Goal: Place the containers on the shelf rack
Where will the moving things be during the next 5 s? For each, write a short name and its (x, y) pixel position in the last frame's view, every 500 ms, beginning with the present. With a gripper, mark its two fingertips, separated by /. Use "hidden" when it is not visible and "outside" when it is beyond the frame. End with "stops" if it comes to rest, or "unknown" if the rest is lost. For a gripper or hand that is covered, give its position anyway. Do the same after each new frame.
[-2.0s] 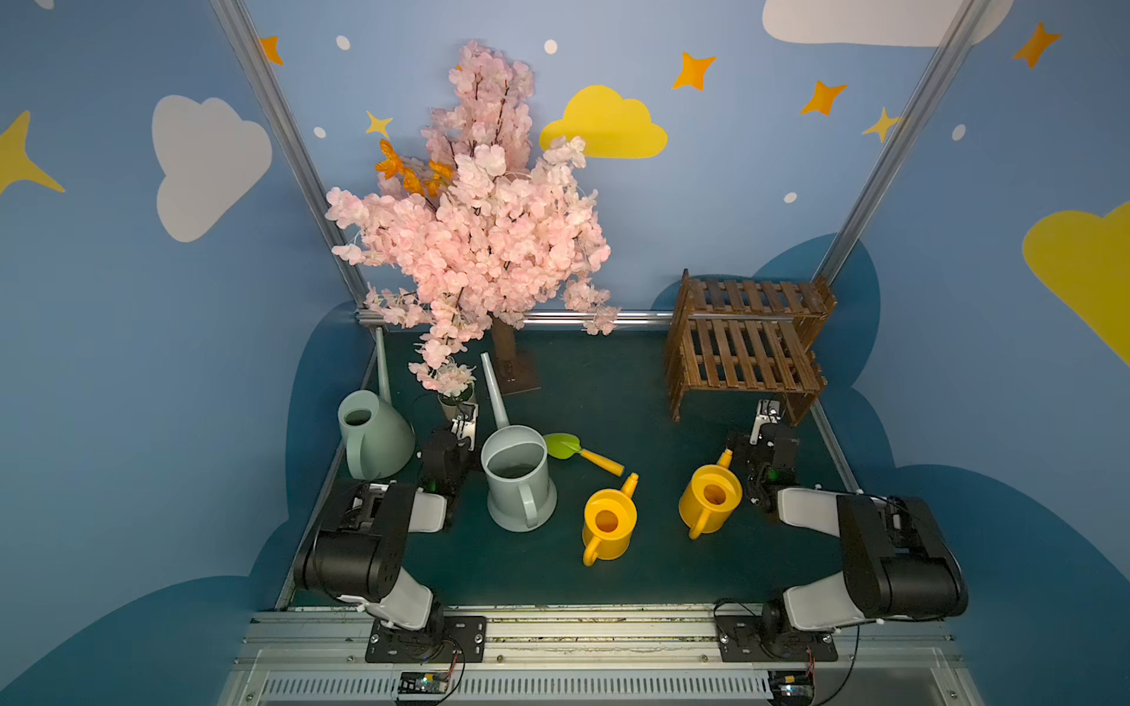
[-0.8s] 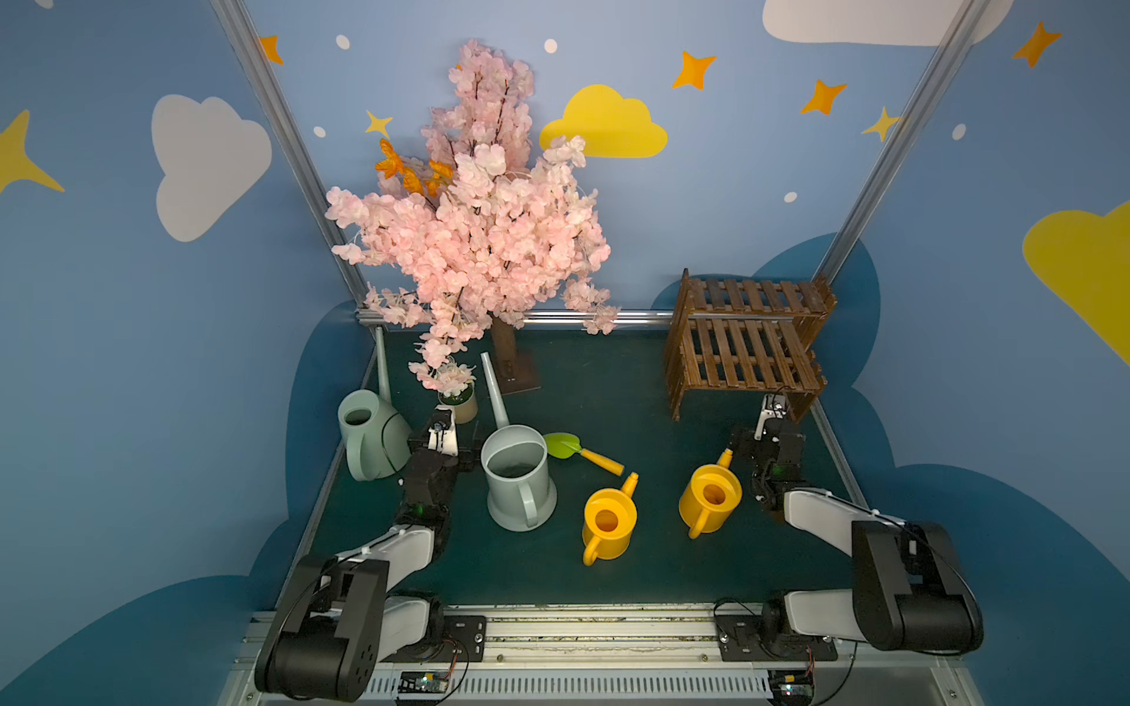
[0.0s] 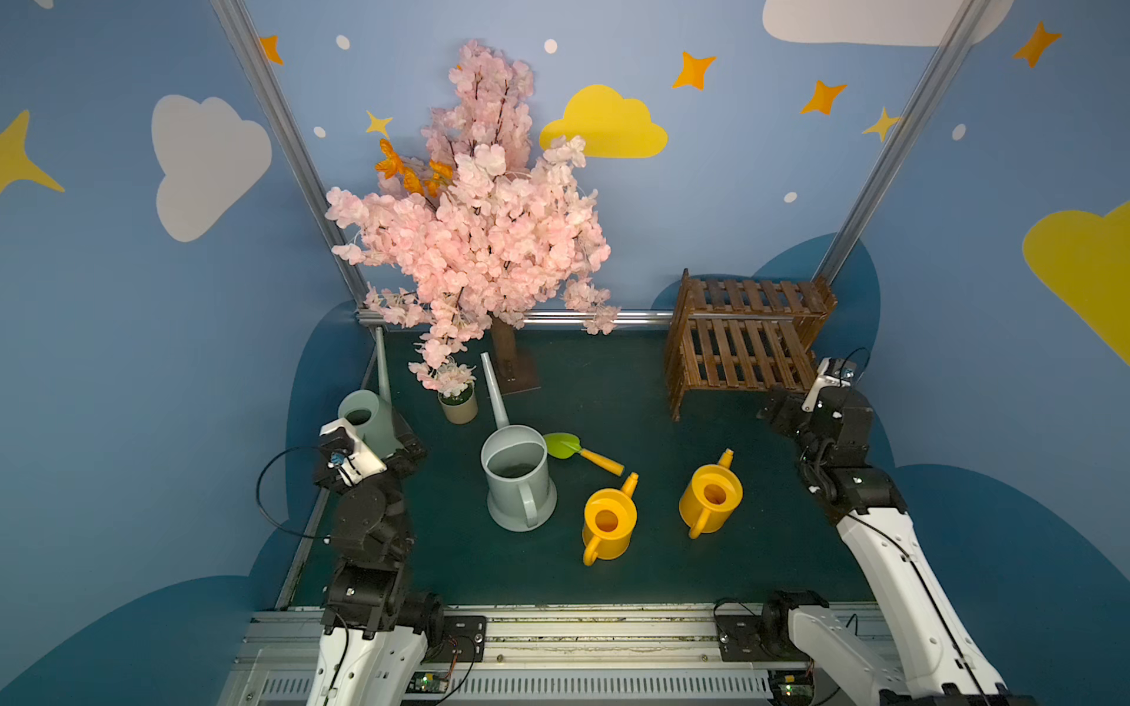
wooden slatted shelf rack: (747, 344) (747, 344) (747, 344) (747, 344) (747, 344) (747, 344) (745, 344) (736, 342) (723, 345) (698, 354) (674, 359)
left gripper: (321, 473)/(420, 452) (431, 378)/(475, 376) (650, 399)/(668, 406) (706, 398)/(724, 406) (686, 387)/(704, 394) (677, 385)/(695, 391) (676, 388)/(690, 394) (667, 383)/(680, 389) (654, 385)/(667, 390) (630, 400)/(642, 405) (606, 409)/(619, 414)
right gripper: (763, 408)/(812, 404) (782, 392)/(807, 381) (826, 384)/(839, 367) (821, 379)/(831, 360) (812, 374)/(821, 357) (807, 371)/(814, 357) (803, 371)/(809, 360) (795, 372)/(800, 361) (781, 376)/(787, 365) (758, 383)/(762, 372) (735, 388)/(739, 377)

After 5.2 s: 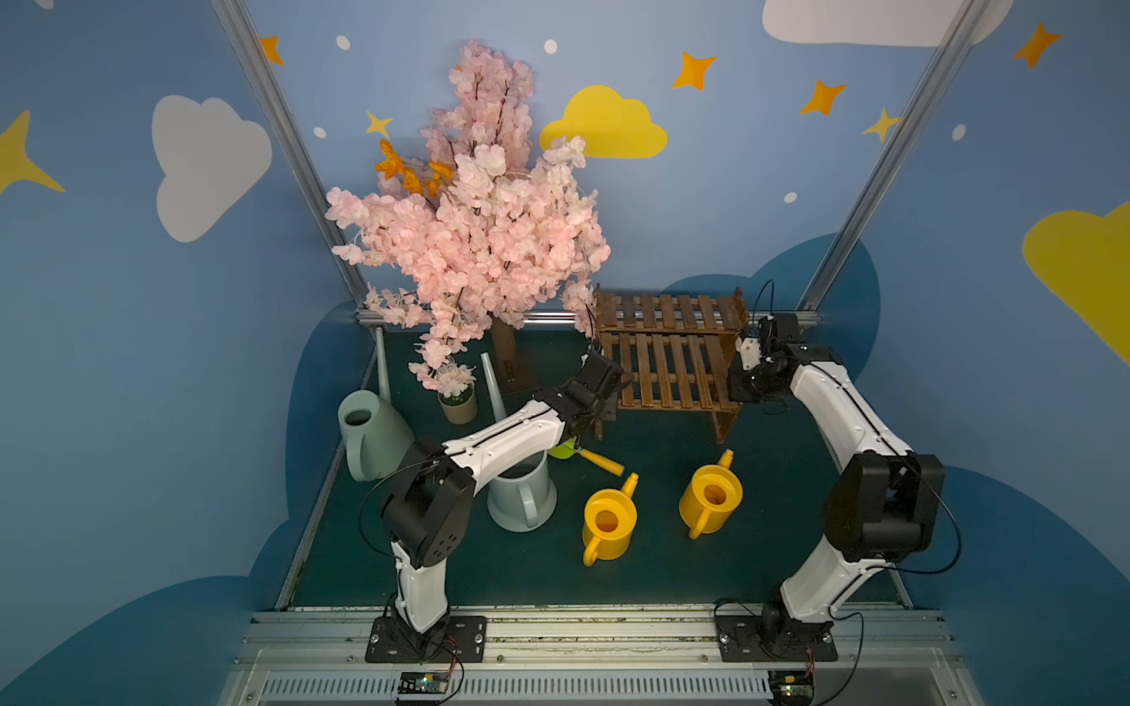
small yellow watering can: (710, 498) (710, 498) (710, 498) (710, 498) (710, 498) (710, 498) (710, 498) (710, 495) (711, 487) (716, 471) (719, 446)
left gripper: (599, 409)/(611, 415) (597, 406)/(609, 411) (590, 404)/(607, 411) (597, 399)/(623, 406) (614, 429)/(638, 443) (607, 437)/(624, 455) (597, 438)/(611, 456) (597, 439)/(611, 457) (600, 434)/(614, 453) (610, 443)/(624, 461) (623, 473)/(635, 491)
right gripper: (727, 388)/(731, 378) (726, 385)/(729, 374) (731, 387)/(734, 367) (738, 395)/(743, 374) (716, 471)/(724, 447) (666, 511)/(679, 486) (638, 528)/(652, 504) (650, 534)/(663, 516) (683, 528)/(694, 520) (708, 508)/(720, 504) (731, 479)/(742, 473)

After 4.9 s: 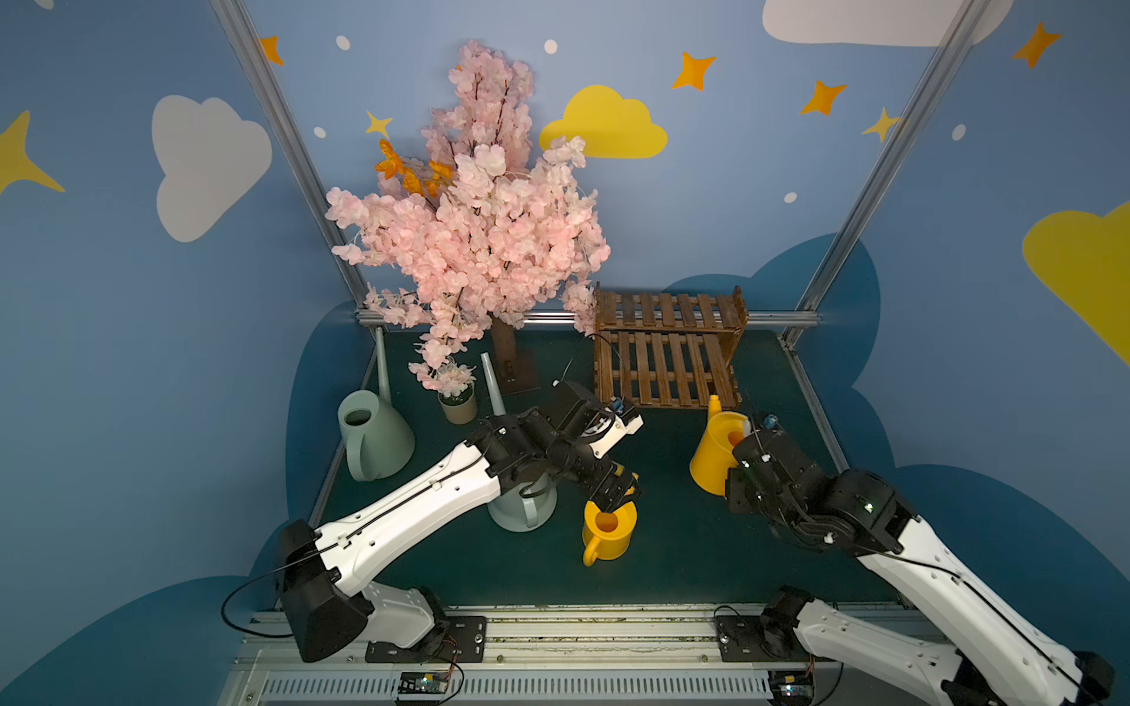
small yellow watering can: (720, 450) (715, 428) (710, 407) (704, 385) (700, 373) (699, 369) stops
left gripper: (623, 471)/(636, 489) (622, 481)/(634, 499) (620, 491)/(632, 510) (618, 501)/(630, 521) (618, 501)/(630, 521) (610, 513)/(625, 530) (601, 527)/(618, 541) (591, 542)/(611, 552) stops
right gripper: (733, 484)/(743, 478) (726, 459)/(736, 454) (719, 434)/(728, 429) (712, 409)/(720, 404) (704, 395)/(713, 389) (702, 393)/(714, 387) (702, 395)/(717, 388) (701, 397)/(720, 388) (715, 414)/(731, 393) (722, 426)/(735, 402) (727, 436)/(739, 411)

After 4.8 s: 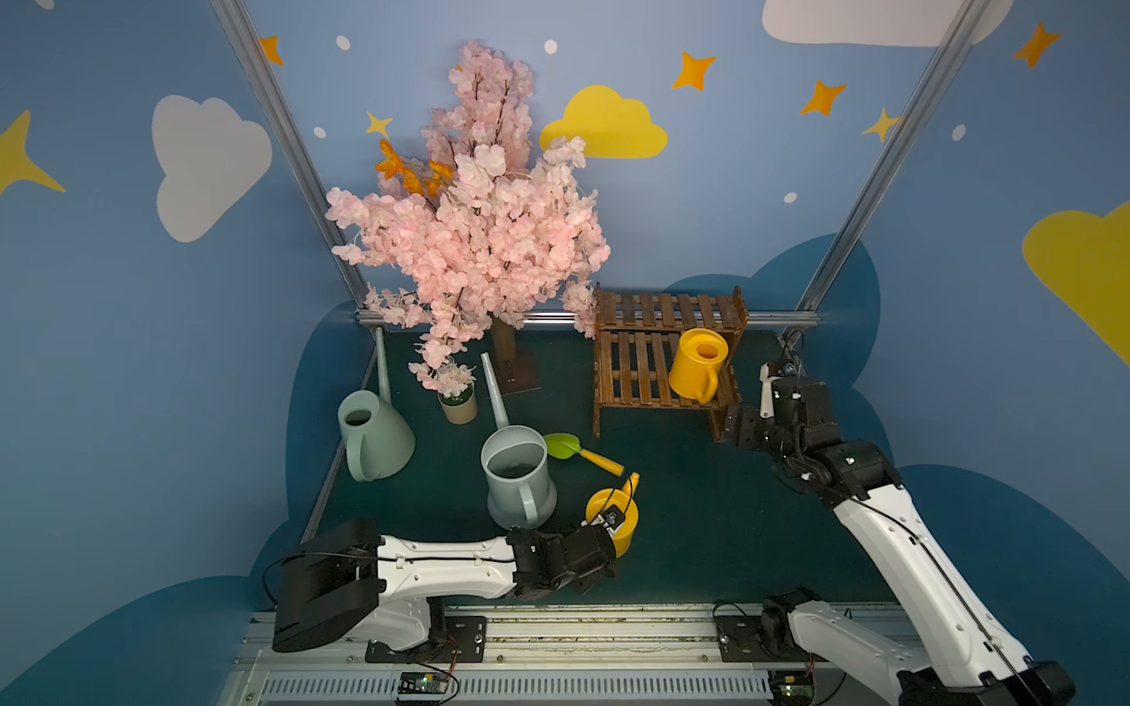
small yellow watering can: (611, 521) (621, 518) (630, 504) (634, 470) (634, 433) (635, 411) (637, 394) (638, 381) (639, 376) stops
left gripper: (586, 545)/(609, 554) (597, 543)/(611, 551) (607, 533)/(617, 540) (618, 503)/(629, 510) (630, 465)/(642, 469) (634, 442)/(646, 445) (636, 423)/(647, 426) (638, 409)/(648, 413) (638, 405)/(649, 408) stops
right gripper: (726, 432)/(738, 408) (730, 441)/(741, 415) (734, 450)/(745, 423) (735, 457)/(746, 429) (733, 462)/(744, 433) (730, 462)/(741, 434) (727, 462)/(738, 434) stops

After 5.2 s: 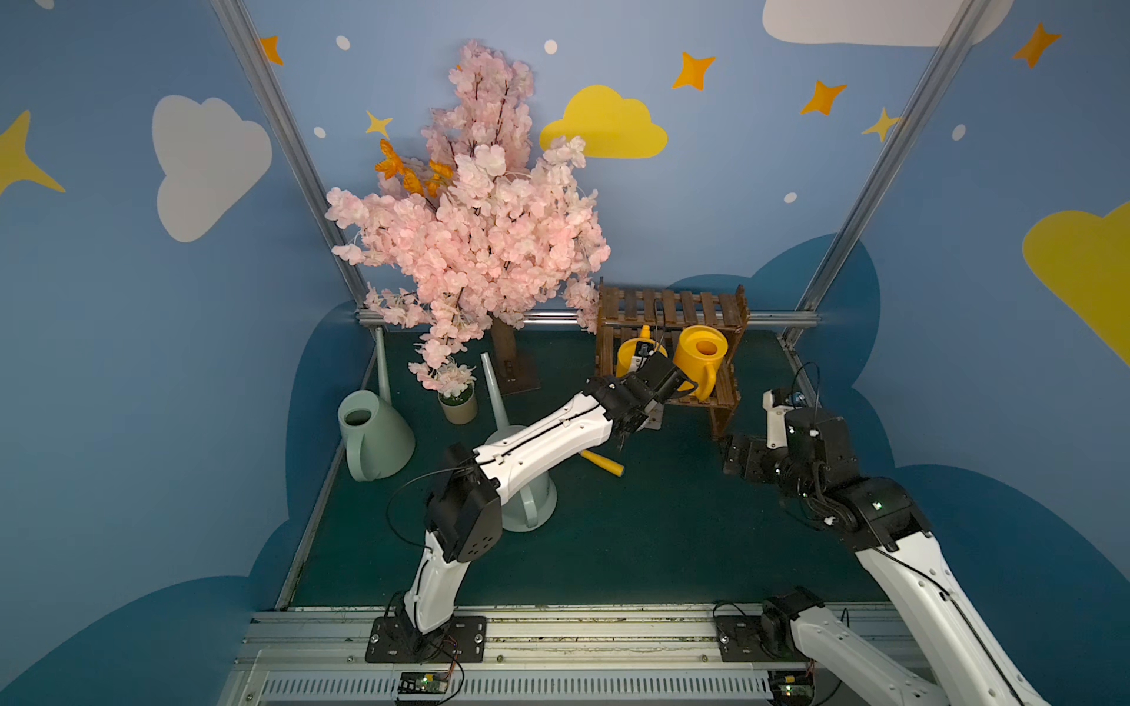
left gripper: (632, 397)/(659, 409) (634, 392)/(662, 402) (637, 392)/(664, 401) (640, 391)/(666, 400) (642, 390)/(668, 399) (638, 393)/(665, 403) (607, 390)/(631, 402) (556, 383)/(573, 395) (516, 383)/(532, 395) (499, 384)/(514, 396) (497, 385)/(512, 397)
right gripper: (722, 468)/(733, 439) (722, 469)/(733, 441) (722, 469)/(733, 441) (724, 470)/(734, 441) (725, 471)/(736, 441) (726, 471)/(736, 441) (697, 479)/(702, 447) (623, 502)/(623, 467) (549, 530)/(555, 495) (526, 535)/(536, 502) (536, 523)/(548, 496)

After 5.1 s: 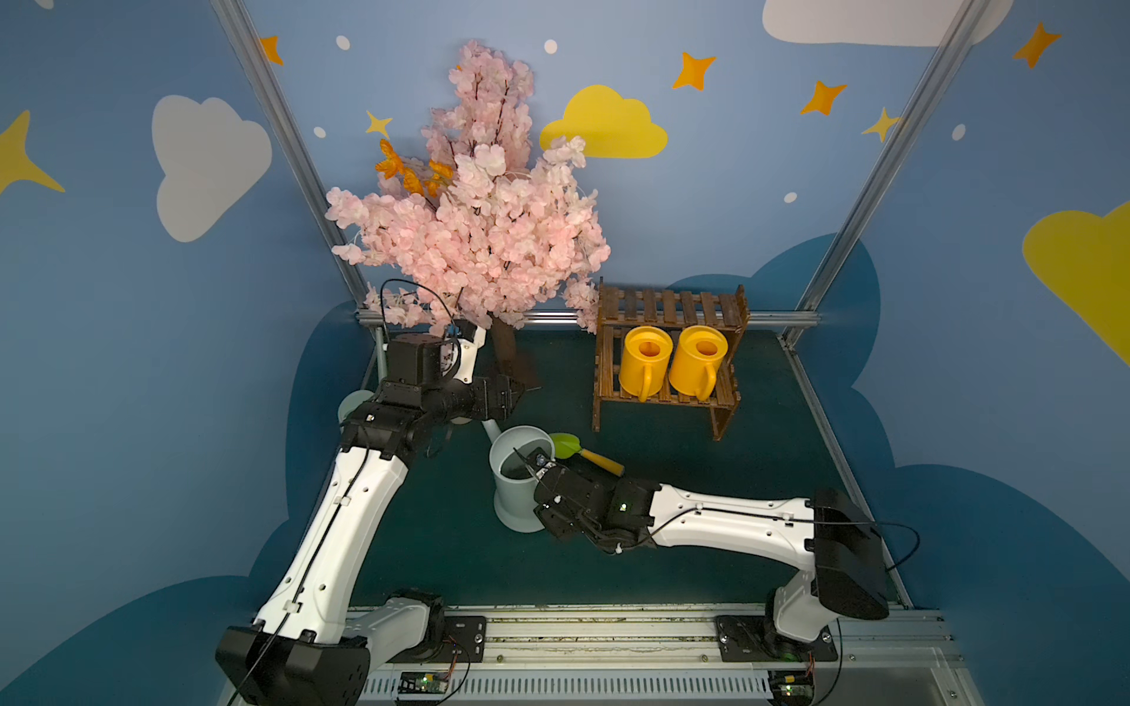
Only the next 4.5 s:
grey-blue long-spout watering can: (519, 469) (519, 469) (554, 476) (589, 482) (623, 489) (685, 441) (740, 332) (756, 293) (743, 277) (737, 270)
left gripper: (496, 385)/(512, 397) (496, 385)/(512, 397) (497, 381)/(513, 394) (499, 378)/(514, 391) (500, 374)/(516, 388) (510, 371)/(526, 385) (565, 378)/(579, 390) (584, 365)/(597, 376) stops
right gripper: (539, 521)/(551, 494) (542, 514)/(551, 503) (581, 515)/(590, 504) (621, 516)/(630, 504) (660, 517)/(669, 505) (722, 487)/(731, 473) (750, 390)/(763, 381) (757, 341)/(768, 332) (745, 316)/(755, 308) (738, 304)/(749, 295)

